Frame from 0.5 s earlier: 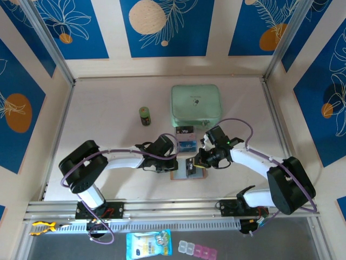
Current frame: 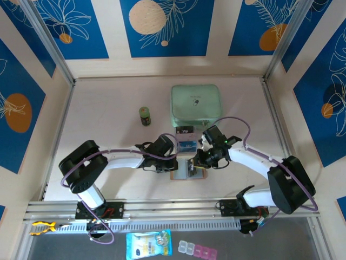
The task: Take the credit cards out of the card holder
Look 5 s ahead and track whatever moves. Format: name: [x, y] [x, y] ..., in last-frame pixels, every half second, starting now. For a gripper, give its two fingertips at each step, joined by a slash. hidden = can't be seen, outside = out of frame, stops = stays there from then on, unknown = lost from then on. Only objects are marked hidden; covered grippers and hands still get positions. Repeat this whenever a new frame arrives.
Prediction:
black credit card: [192, 167] [192, 167] [192, 167] [191, 158] [190, 146] [185, 132] stops
robot's left gripper: [177, 167]/[177, 167] [177, 167]/[177, 167] [182, 166]/[182, 166] [179, 165]/[179, 165] [171, 165]/[171, 165] [165, 164]/[165, 164] [163, 163]/[163, 163] [161, 163]/[161, 163] [161, 161]/[161, 161] [140, 152]/[153, 150] [106, 140]/[126, 138]
robot's right gripper: [199, 162]/[200, 162] [198, 163]/[199, 163] [197, 164]/[198, 164] [197, 157]/[198, 158] [199, 143]/[199, 143] [199, 131]/[199, 131] [196, 120]/[196, 120] [195, 123]/[195, 123] [194, 123]/[195, 121] [200, 124]/[209, 111] [222, 131]/[240, 128]

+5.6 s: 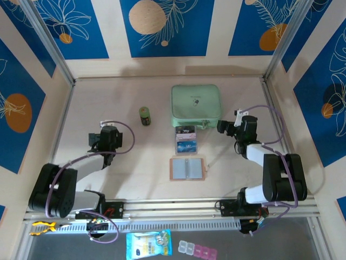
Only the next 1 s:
robot's left gripper: [94, 134]/[113, 133] [99, 127]/[118, 126] [100, 124]/[119, 124]

